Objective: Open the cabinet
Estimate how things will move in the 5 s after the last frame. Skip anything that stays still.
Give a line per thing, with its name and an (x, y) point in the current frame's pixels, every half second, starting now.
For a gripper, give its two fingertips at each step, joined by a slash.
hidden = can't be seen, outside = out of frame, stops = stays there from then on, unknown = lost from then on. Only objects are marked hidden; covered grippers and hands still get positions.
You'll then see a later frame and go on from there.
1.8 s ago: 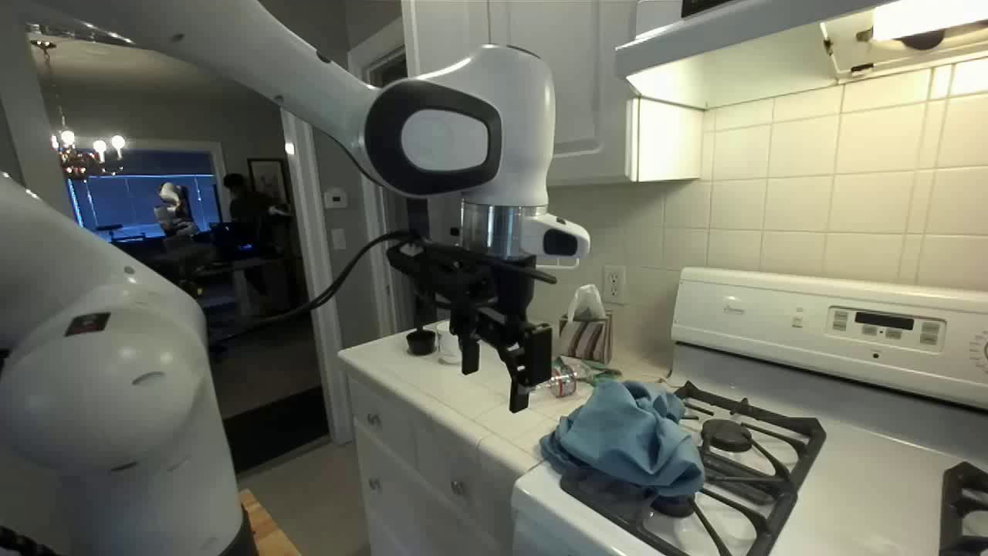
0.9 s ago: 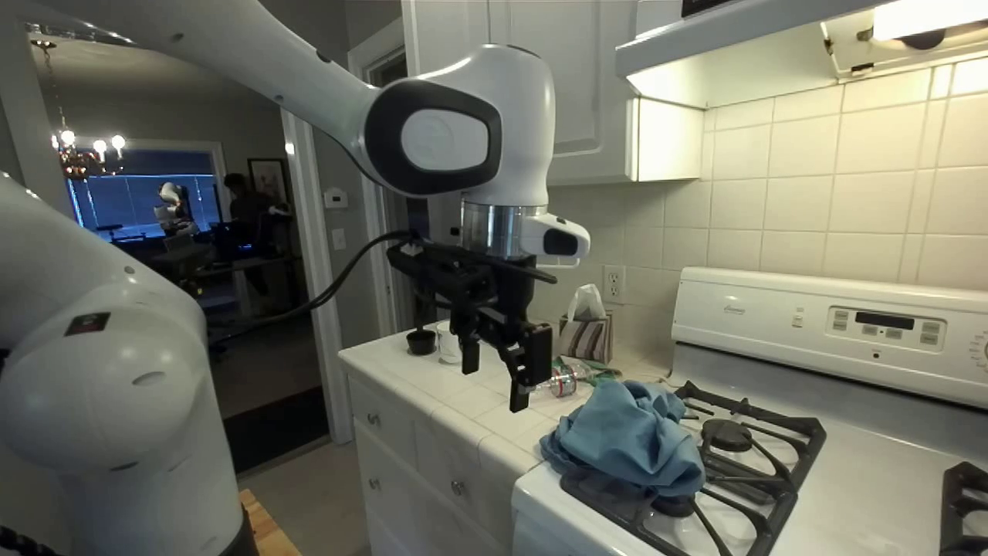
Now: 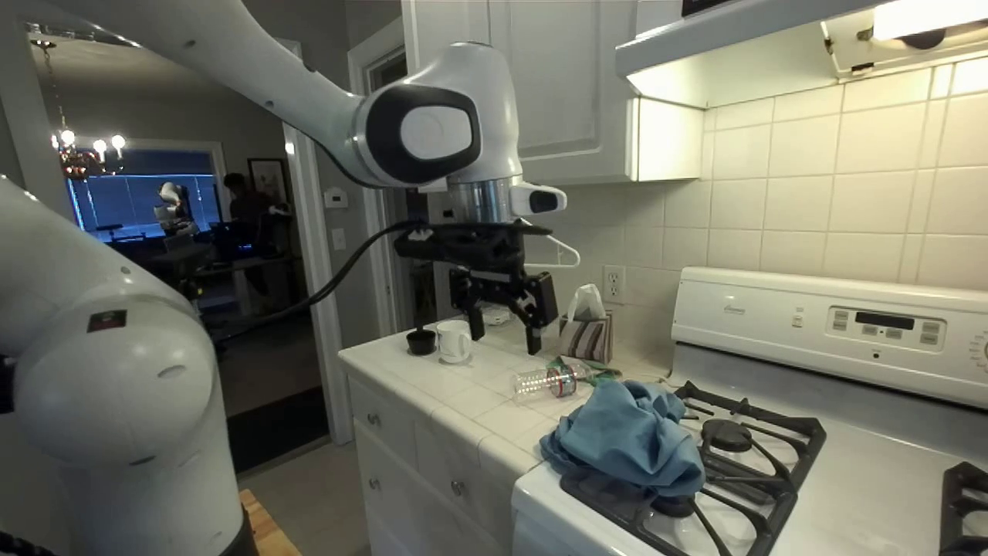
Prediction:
gripper: (536, 352)/(484, 340) (494, 282)/(447, 289) (454, 201)/(416, 221) (455, 198)/(416, 219) (458, 182)/(421, 204) (473, 152)/(441, 176) (472, 145)/(445, 169) (478, 155)/(453, 177) (481, 157)/(457, 180) (484, 163)/(460, 185) (485, 170)/(461, 191)

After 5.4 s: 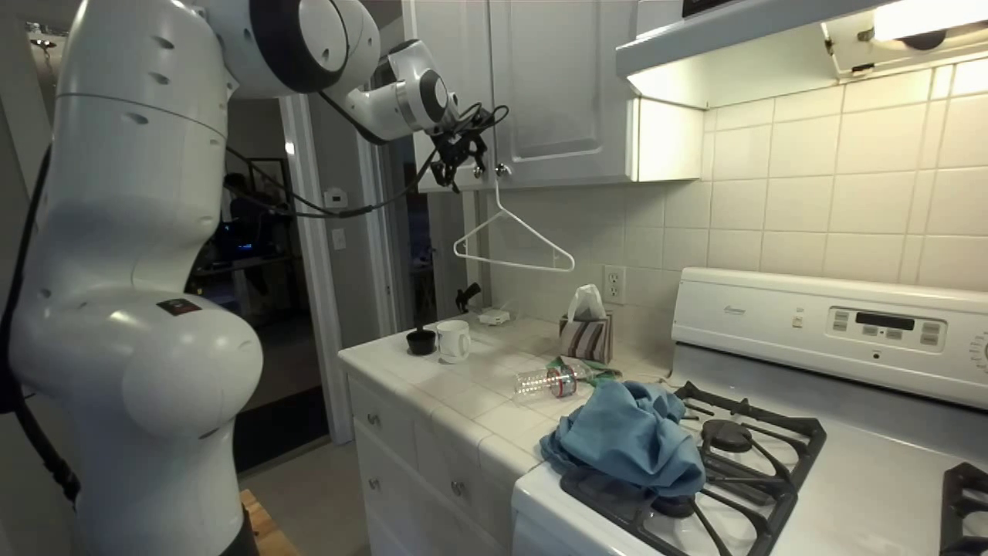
white cabinet door: (451, 90) (441, 90) (423, 90) (412, 90) (404, 90) (402, 90) (403, 90) (400, 90) (389, 90) (371, 90) (356, 90)
gripper: (482, 170)/(459, 191) (463, 171)/(438, 191) (431, 172)/(405, 192) (411, 172)/(386, 194) (397, 173)/(374, 196) (392, 173)/(369, 197) (391, 173)/(368, 197) (389, 174)/(366, 198) (368, 174)/(345, 200) (327, 185)/(306, 211) (281, 209)/(266, 233)

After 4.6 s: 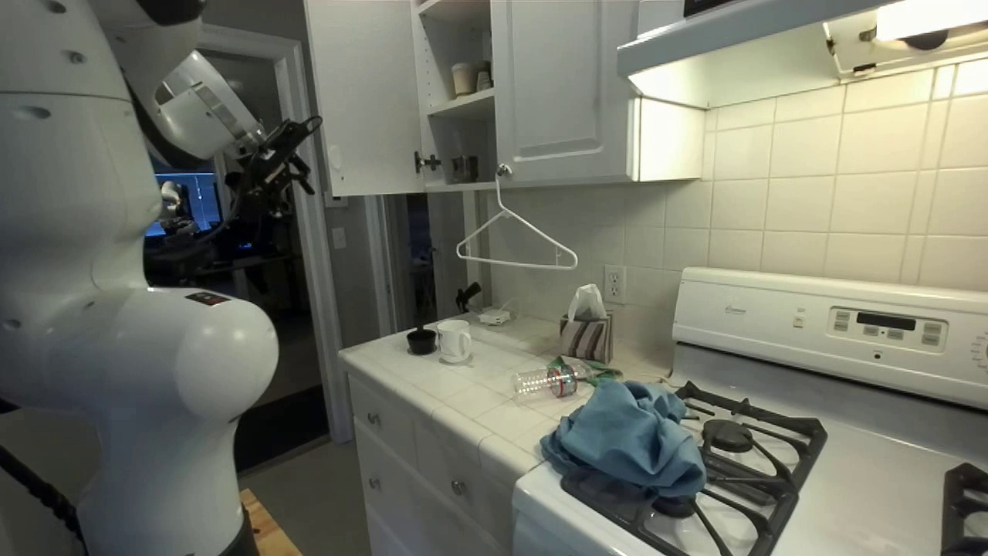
gripper: (310, 194)/(288, 220) (286, 204)/(274, 229) (341, 168)/(331, 199) (397, 157)/(381, 189) (436, 135)/(421, 171) (457, 111)/(450, 152) (464, 118)/(459, 154) (464, 117)/(460, 149) (476, 122)/(472, 153) (479, 125)/(476, 155) (485, 126)/(483, 158)

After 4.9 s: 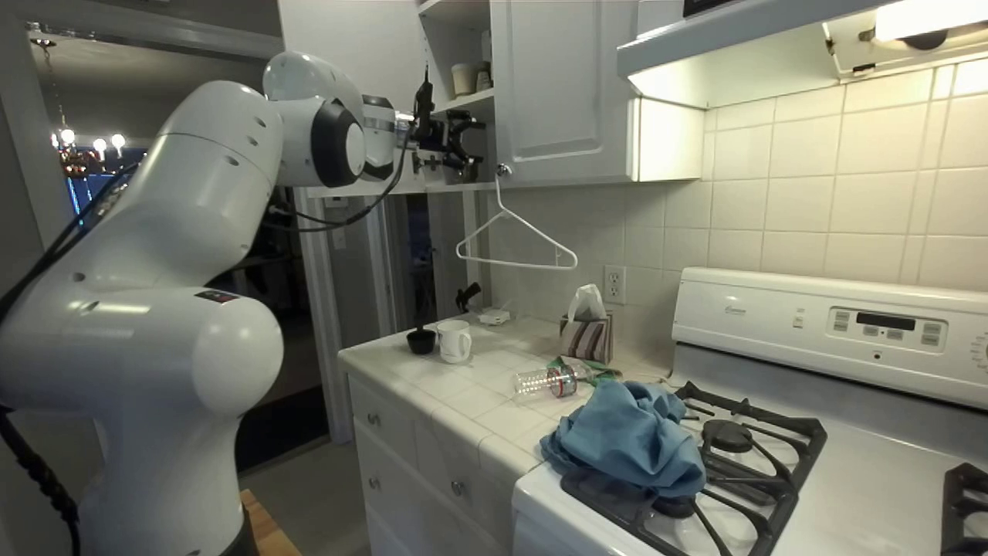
white cabinet door: (562, 88) (562, 88) (562, 88) (561, 88) (558, 88) (548, 89) (539, 89) (547, 90) (565, 90) (536, 90) (539, 90)
white plastic clothes hanger: (513, 235) (513, 235) (513, 235) (512, 235) (507, 238) (486, 249) (466, 260) (507, 265) (583, 265) (442, 269) (473, 258)
gripper: (484, 126)/(483, 157) (488, 124)/(488, 156) (497, 116)/(498, 150) (501, 112)/(501, 147) (492, 110)/(492, 146) (465, 106)/(467, 145) (438, 113)/(447, 157) (439, 113)/(448, 162) (457, 139)/(449, 184) (472, 148)/(455, 189) (472, 129)/(462, 175)

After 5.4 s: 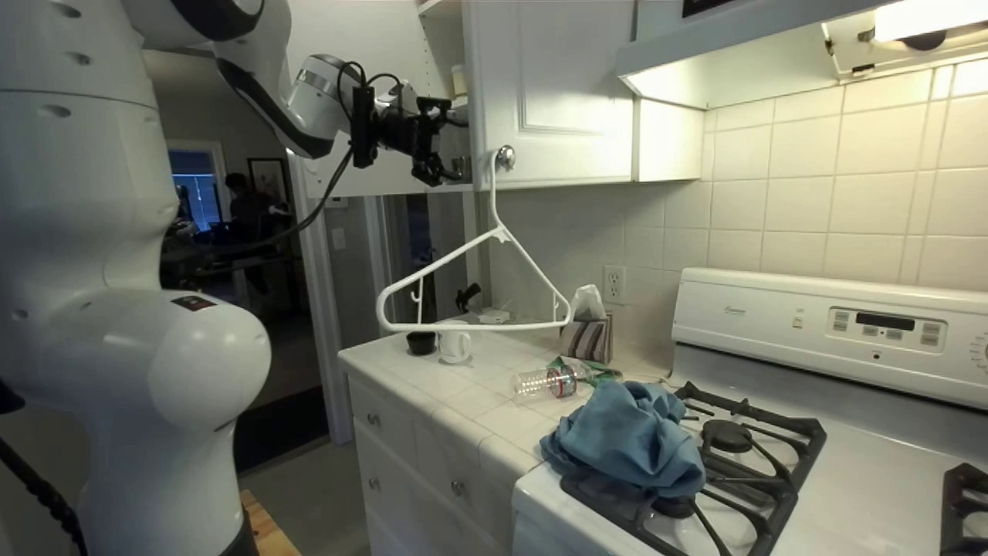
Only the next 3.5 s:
white cabinet door: (550, 90) (576, 90) (580, 90) (565, 90) (564, 90) (568, 90) stops
white plastic clothes hanger: (477, 280) (558, 281) (550, 286) (517, 278) (487, 286) (519, 285) (551, 285) (576, 284)
gripper: (466, 125)/(460, 174) (483, 133)/(473, 178) (482, 134)/(471, 178) (477, 151)/(461, 186) (494, 197)/(471, 220) (500, 234)/(475, 260) (512, 237)/(484, 264) (505, 264)/(475, 290)

